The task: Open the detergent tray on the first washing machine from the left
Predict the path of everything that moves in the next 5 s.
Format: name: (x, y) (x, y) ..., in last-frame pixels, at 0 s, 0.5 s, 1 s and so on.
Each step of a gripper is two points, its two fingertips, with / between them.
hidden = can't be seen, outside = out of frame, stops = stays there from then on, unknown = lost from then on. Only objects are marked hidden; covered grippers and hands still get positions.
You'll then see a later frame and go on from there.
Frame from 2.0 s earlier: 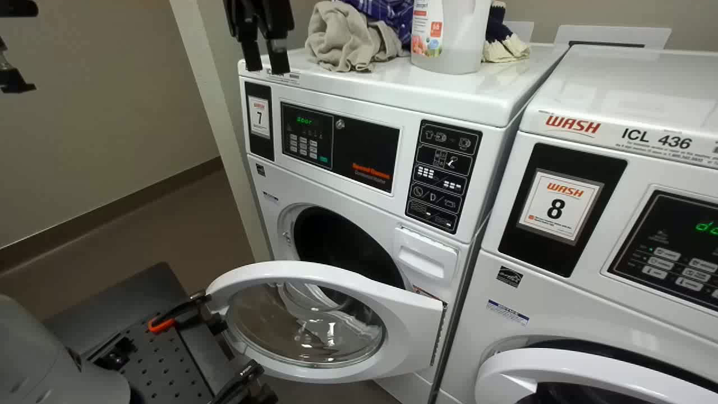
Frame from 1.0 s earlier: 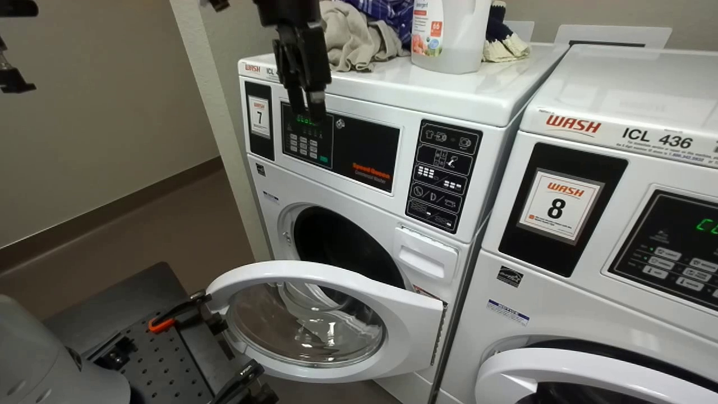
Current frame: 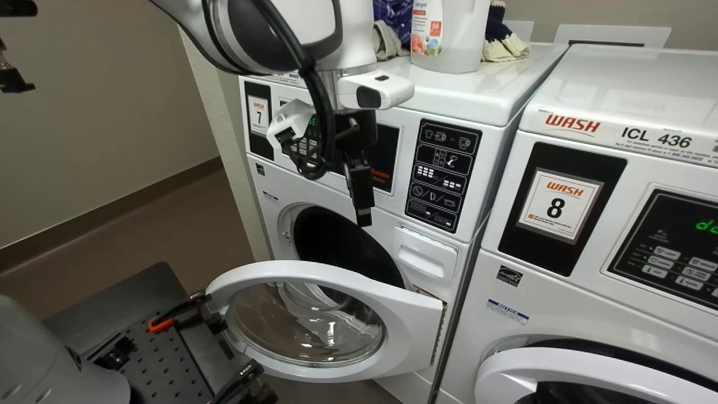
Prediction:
gripper: (367, 224)/(357, 198) (374, 268)/(372, 229) (385, 287)/(389, 243) (394, 285)/(400, 243) (409, 281)/(414, 240) (414, 278)/(418, 239) stops

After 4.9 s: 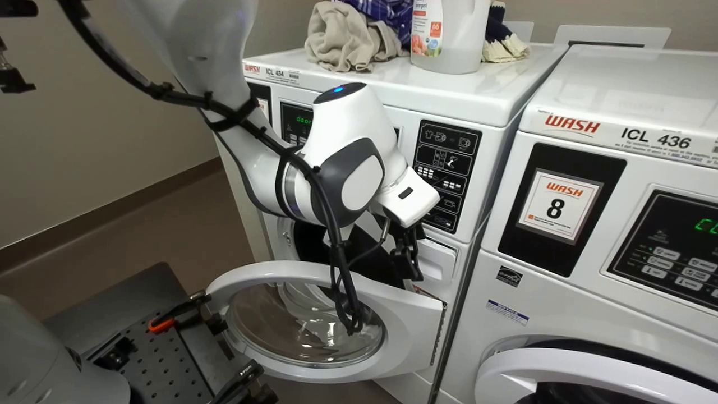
gripper: (419, 277)/(421, 240) (400, 309)/(406, 273) (391, 322)/(400, 285) (405, 283)/(413, 246) (410, 269)/(417, 231) (412, 265)/(417, 227) (412, 271)/(416, 233) (417, 275)/(420, 237) (419, 280)/(421, 241) (414, 305)/(418, 266) (408, 309)/(414, 273)

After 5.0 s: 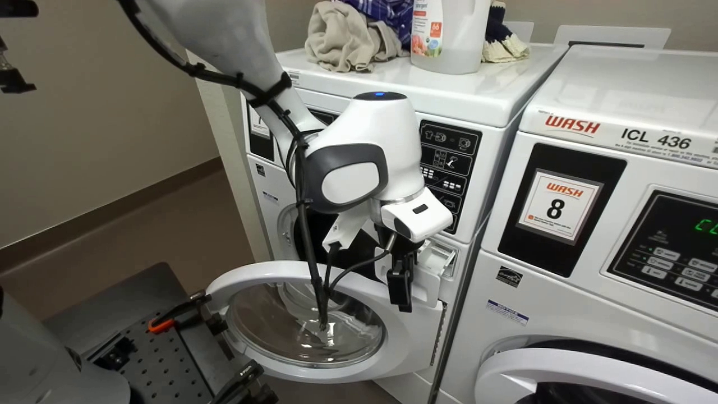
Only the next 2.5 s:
gripper: (408, 309)/(414, 273) (402, 313)/(408, 280) (397, 315)/(403, 285) (397, 307)/(402, 278) (398, 258)/(404, 230) (388, 204)/(393, 176)

